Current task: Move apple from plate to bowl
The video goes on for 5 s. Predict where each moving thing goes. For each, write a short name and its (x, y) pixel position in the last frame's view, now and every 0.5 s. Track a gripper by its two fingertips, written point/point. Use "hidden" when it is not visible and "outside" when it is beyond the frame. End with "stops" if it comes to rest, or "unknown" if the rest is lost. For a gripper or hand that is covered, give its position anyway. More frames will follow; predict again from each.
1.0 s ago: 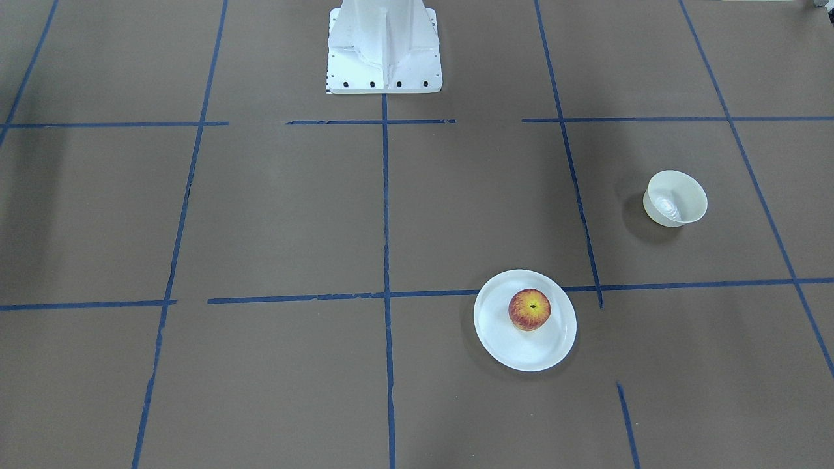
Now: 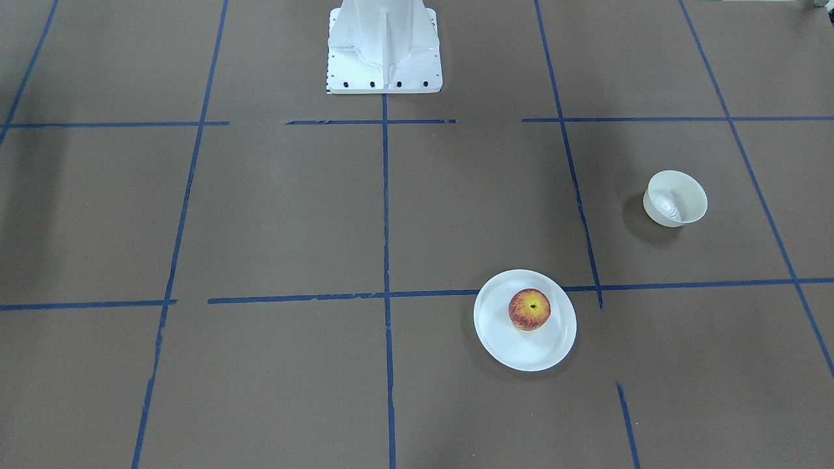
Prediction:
red-yellow apple: (529, 309) (529, 309) (529, 309) (529, 309) (529, 309) (530, 309) (543, 310) (556, 311) (576, 305) (660, 233) (704, 196)
robot's left gripper: outside outside (827, 230)/(779, 232) (664, 264)/(618, 268) (593, 284)/(546, 292) (560, 303)/(515, 313) (552, 304)/(508, 315) (545, 307)/(508, 316) (588, 299)/(553, 306) (681, 209)/(647, 208) (719, 199)/(687, 199)

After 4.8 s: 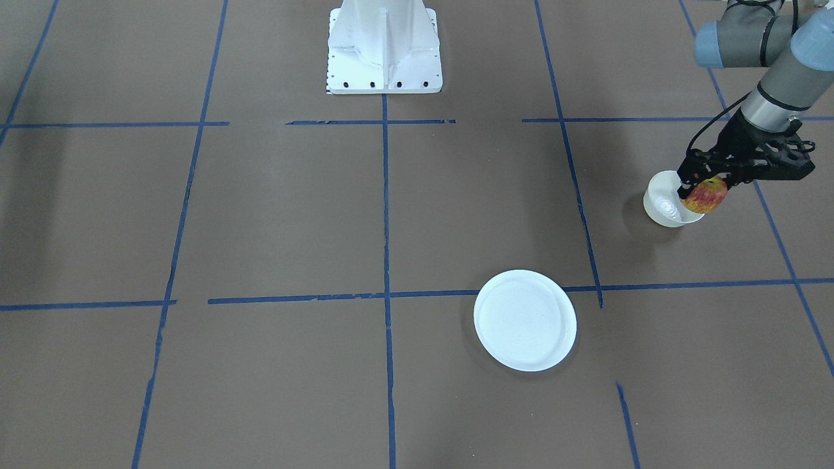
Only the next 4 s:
red-yellow apple: (705, 194) (704, 199) (687, 197) (682, 199) (679, 202) stops
robot's left gripper: (712, 198)/(679, 197) (714, 202)/(683, 203) (694, 201)/(664, 201) (692, 199)/(659, 199) (701, 188)/(661, 187) outside/(780, 189) outside outside outside

